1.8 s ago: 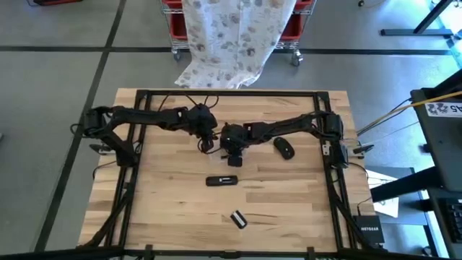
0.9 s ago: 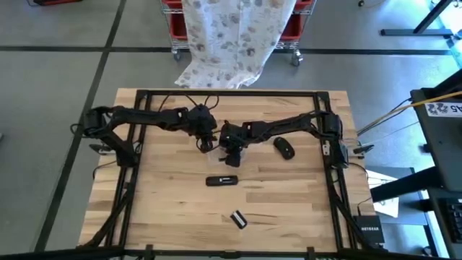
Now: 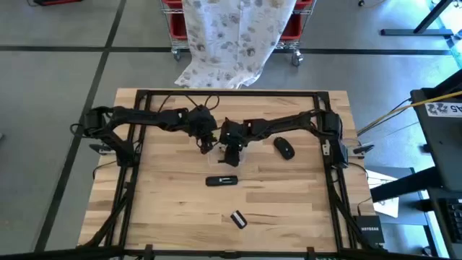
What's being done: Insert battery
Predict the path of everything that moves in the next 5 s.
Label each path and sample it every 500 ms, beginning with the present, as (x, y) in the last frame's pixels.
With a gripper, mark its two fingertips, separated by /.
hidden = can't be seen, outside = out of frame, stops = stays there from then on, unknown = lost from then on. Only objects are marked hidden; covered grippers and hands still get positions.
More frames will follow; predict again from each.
clear plastic battery tub: (227, 151) (227, 151) (227, 151) (227, 151) (227, 151) (227, 151) (223, 143) (221, 139) stops
small battery: hidden (224, 161) (224, 161) (225, 160) (226, 160) (224, 159) (224, 151) (232, 158) (234, 161) (227, 163) (223, 167)
left gripper: (213, 145)/(214, 140) (212, 145)/(214, 140) (212, 145)/(214, 140) (213, 145)/(214, 140) (213, 145)/(214, 140) (212, 145)/(214, 140) (210, 142)/(212, 134) (204, 141)/(207, 132) (205, 148)/(207, 140) (215, 166)/(217, 160) (221, 175)/(224, 168)
right gripper: (218, 162)/(221, 155) (220, 162)/(222, 155) (220, 162)/(222, 157) (221, 161)/(223, 156) (224, 158)/(225, 152) (222, 160)/(222, 157) (225, 152)/(226, 149) (233, 160)/(234, 156) (235, 163)/(236, 160) (229, 165)/(230, 161) (227, 170)/(227, 167)

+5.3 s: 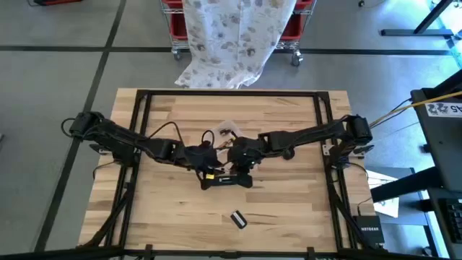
left gripper: (222, 175)/(224, 168) (222, 174)/(224, 169) (223, 173)/(224, 170) (222, 175)/(223, 172) (218, 180)/(219, 177) (217, 182)/(219, 179) (218, 182)/(219, 179) (218, 182)/(219, 179) (220, 182)/(221, 180) stops
right gripper: (227, 172)/(227, 168) (227, 172)/(227, 168) (227, 173)/(228, 167) (232, 174)/(232, 166) (240, 175)/(241, 167) (243, 177)/(243, 169) (240, 178)/(241, 170) (238, 184)/(238, 174) (234, 185)/(234, 176) stops

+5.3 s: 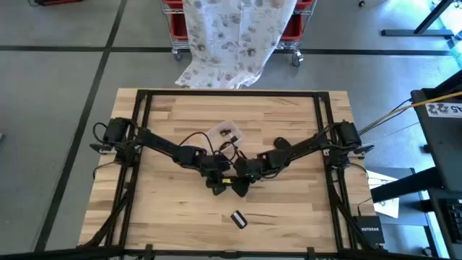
small battery: hidden hidden (222, 212) (223, 224) (224, 239) (226, 236) (224, 232) hidden hidden hidden hidden
left gripper: (224, 183)/(226, 180) (226, 183)/(228, 180) (217, 194)/(218, 190) (217, 215)/(217, 209) (219, 238)/(219, 230) (225, 240)/(227, 233) (223, 235)/(225, 230) (220, 210)/(221, 207) (221, 189)/(222, 186) (224, 186)/(225, 183) (226, 187)/(227, 184)

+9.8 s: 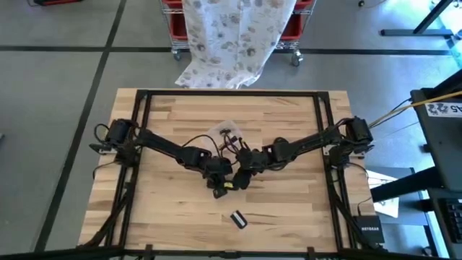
black battery cover with white label: (239, 220) (239, 220) (239, 220) (239, 220) (239, 220) (239, 220) (239, 220) (238, 216) (238, 214) (239, 211) (245, 196)
left gripper: (228, 186)/(230, 183) (231, 186)/(232, 183) (231, 184)/(232, 182) (221, 185)/(222, 181) (220, 209)/(222, 204) (224, 216)/(226, 210) (227, 217)/(228, 210) (232, 217)/(234, 209) (234, 215)/(237, 210) (236, 212)/(239, 208) (242, 198)/(244, 194)
right gripper: (233, 189)/(234, 181) (233, 189)/(234, 181) (238, 182)/(239, 172) (246, 185)/(248, 177) (259, 200)/(261, 194) (253, 221)/(255, 212) (243, 225)/(245, 215) (239, 221)/(241, 212) (239, 219)/(242, 211) (243, 212)/(246, 204) (250, 193)/(254, 185)

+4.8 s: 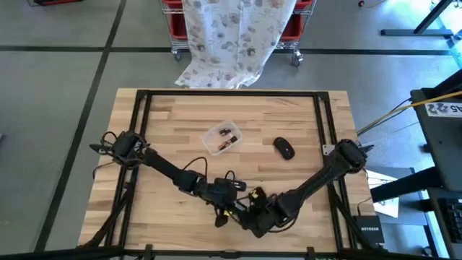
black remote control: (231, 184) (231, 183) (230, 182) (230, 182) (230, 182) (230, 182) (230, 182) (231, 181) (232, 181) (236, 170) (237, 169)
black battery cover with white label: (242, 207) (245, 189) (242, 186) (242, 189) (245, 191) (248, 193) (250, 195) (252, 196) stops
left gripper: (238, 208)/(240, 204) (243, 191)/(245, 186) (241, 189)/(242, 184) (240, 191)/(241, 186) (241, 192)/(243, 188) (243, 193)/(244, 189) (244, 194)/(245, 190) (244, 195)/(246, 190) (245, 196)/(246, 191) (244, 186)/(246, 179) (244, 194)/(246, 187)
right gripper: (247, 203)/(251, 194) (251, 183)/(254, 174) (253, 170)/(255, 161) (257, 163)/(259, 152) (256, 163)/(258, 153) (255, 163)/(257, 153) (256, 172)/(258, 163) (258, 184)/(260, 174) (260, 196)/(262, 186) (261, 198)/(262, 189) (256, 204)/(261, 194)

